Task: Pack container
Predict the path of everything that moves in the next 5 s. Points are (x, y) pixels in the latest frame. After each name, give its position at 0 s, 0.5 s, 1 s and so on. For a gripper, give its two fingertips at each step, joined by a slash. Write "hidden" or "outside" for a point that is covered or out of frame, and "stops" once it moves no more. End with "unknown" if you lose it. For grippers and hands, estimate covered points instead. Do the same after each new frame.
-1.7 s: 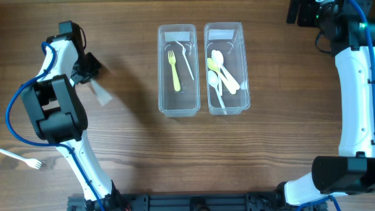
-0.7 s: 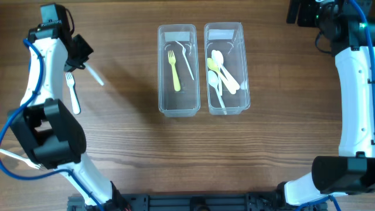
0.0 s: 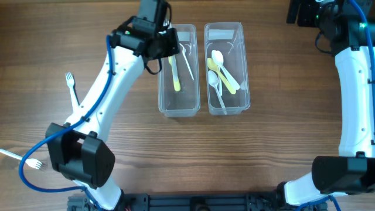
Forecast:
white plastic fork: (172, 56) (184, 75) (189, 83) stops
light blue plastic fork: (73, 93) (73, 93) (73, 93) (73, 93) (73, 93) (73, 93) (73, 93) (71, 94) (65, 86) (88, 54) (152, 46)
robot's left gripper: (172, 45)/(172, 45) (175, 62)/(189, 60) (100, 56)/(124, 48) (64, 88)/(85, 78) (66, 96)/(85, 86) (69, 97)/(87, 90) (64, 98)/(77, 93) (70, 96)/(74, 94) (66, 89)/(67, 88) (81, 59)/(82, 58) (155, 46)/(157, 46)

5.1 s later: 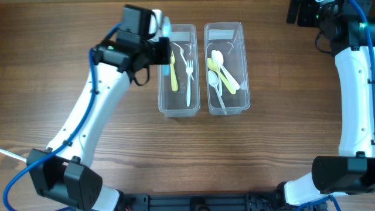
light blue plastic fork: (166, 46) (178, 66) (177, 77) stops
white plastic fork: (22, 159) (22, 159) (22, 159) (22, 159) hidden (22, 159) (22, 159) (22, 159) (21, 158) (21, 157) (2, 139)
robot's left gripper: (167, 50)/(168, 50) (177, 66)/(179, 66) (173, 72)/(188, 73) (171, 45)/(184, 44) (35, 115)/(58, 85) (20, 172)/(27, 141) (15, 179)/(26, 152) (16, 170)/(25, 148) (21, 171)/(30, 149) (24, 160)/(25, 158) (6, 140)/(6, 139)

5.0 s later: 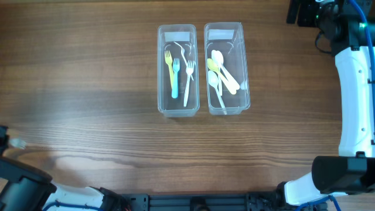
white plastic fork: (2, 139) (49, 57) (165, 37) (184, 52) (187, 67) (189, 76) stops
robot's left gripper: (6, 140)/(6, 139) (58, 63)/(58, 63) (167, 41)/(167, 41) (185, 61)/(185, 61) (169, 65)/(195, 62) (104, 29)/(136, 23) (102, 29)/(135, 24) (54, 38)/(100, 32) (52, 110)/(93, 105) (93, 109)/(124, 110) (98, 111)/(128, 112)

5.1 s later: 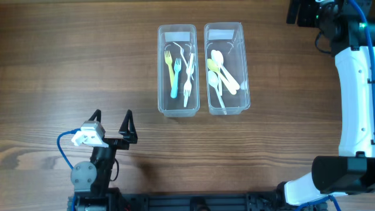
robot's right gripper: (292, 3)/(329, 4) (292, 3)/(329, 4) (292, 3)/(329, 4) outside (371, 76)/outside (297, 100)/(338, 100) (283, 100)/(317, 101) (267, 106)/(302, 102) (263, 110)/(297, 104) stops

